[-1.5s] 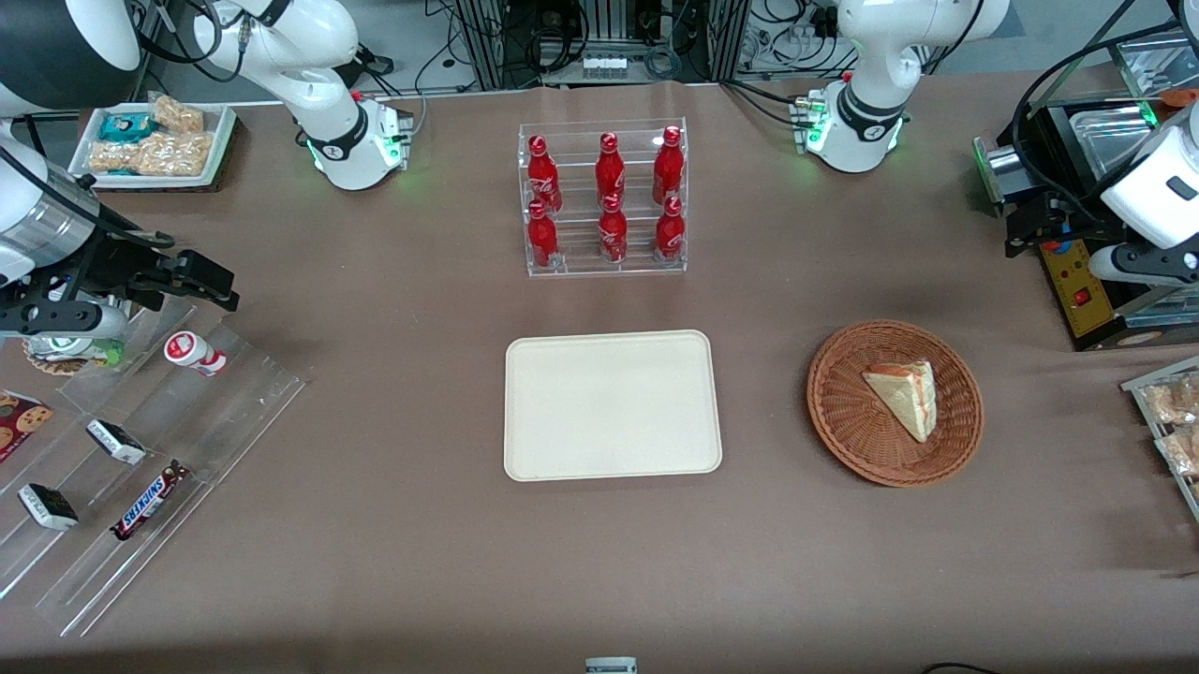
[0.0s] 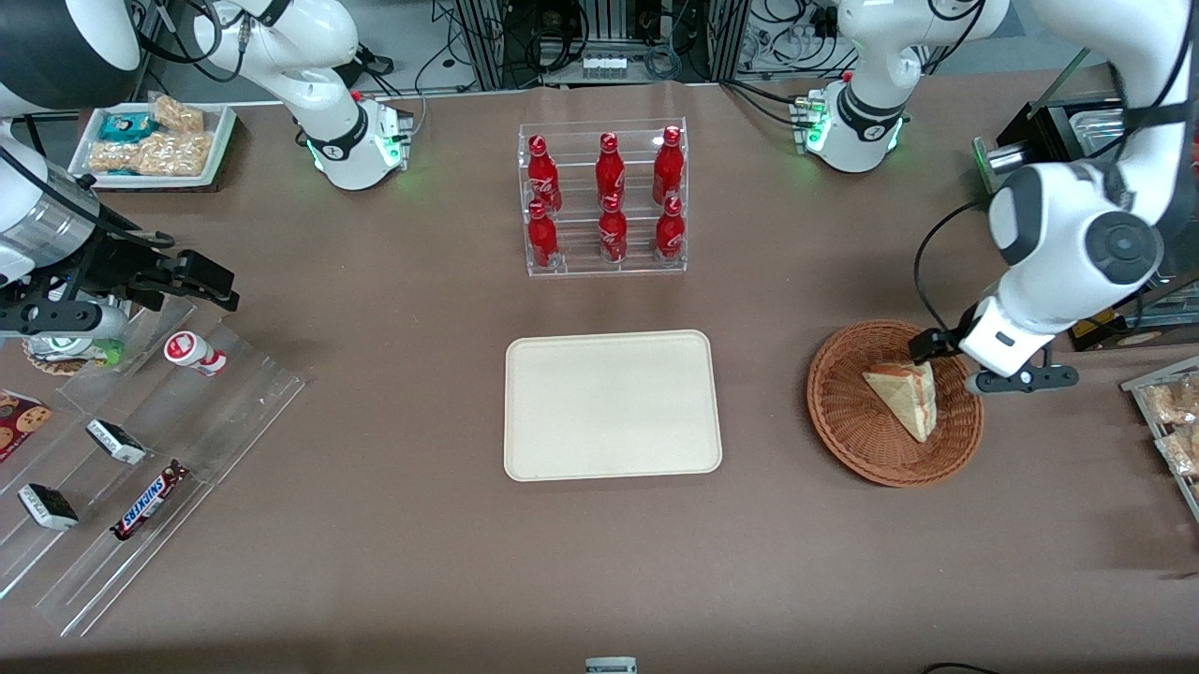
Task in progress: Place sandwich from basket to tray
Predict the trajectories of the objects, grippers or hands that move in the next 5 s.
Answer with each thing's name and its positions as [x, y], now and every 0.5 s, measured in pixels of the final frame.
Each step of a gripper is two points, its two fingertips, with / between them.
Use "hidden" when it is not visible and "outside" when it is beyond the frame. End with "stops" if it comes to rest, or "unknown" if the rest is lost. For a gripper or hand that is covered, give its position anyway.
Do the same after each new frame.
triangular sandwich: [907, 395] [904, 397] [901, 398] [836, 404] [701, 408] [629, 405] [618, 403] stops
right gripper: [963, 363]/[978, 382] [945, 373]/[958, 391] [928, 382]/[937, 401] [845, 395]/[857, 408] [694, 403]/[714, 404] [618, 398]/[641, 394] [607, 391]/[632, 388] [640, 378]/[665, 378] [779, 350]/[801, 358] [919, 323]/[937, 338] [1032, 290]/[1047, 311]

